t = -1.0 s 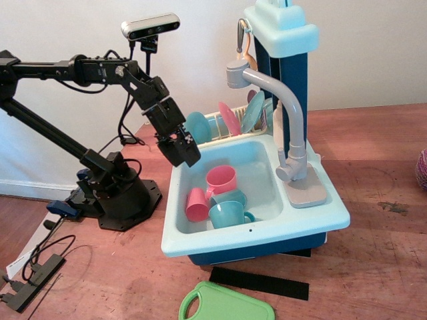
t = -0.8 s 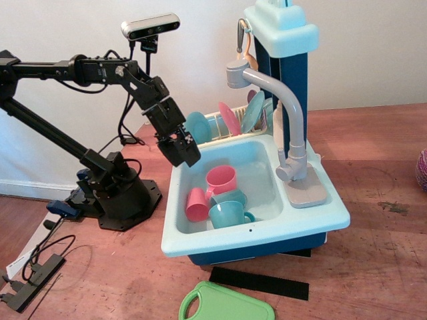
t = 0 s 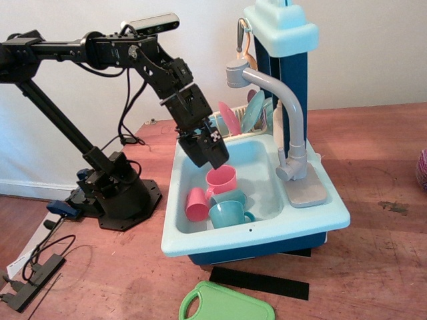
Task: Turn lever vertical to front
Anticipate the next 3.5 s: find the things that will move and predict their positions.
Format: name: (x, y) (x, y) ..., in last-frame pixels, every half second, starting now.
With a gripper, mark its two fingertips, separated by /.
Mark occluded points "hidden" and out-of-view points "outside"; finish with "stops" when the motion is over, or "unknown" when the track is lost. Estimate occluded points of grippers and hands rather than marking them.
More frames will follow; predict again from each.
black robot gripper: (201, 166)/(216, 168) (205, 166)/(222, 169) (223, 161)/(242, 164) (241, 168)/(265, 172) (264, 165)/(293, 168) (284, 158)/(316, 159) (289, 158)/(321, 158) (300, 153)/(334, 153)

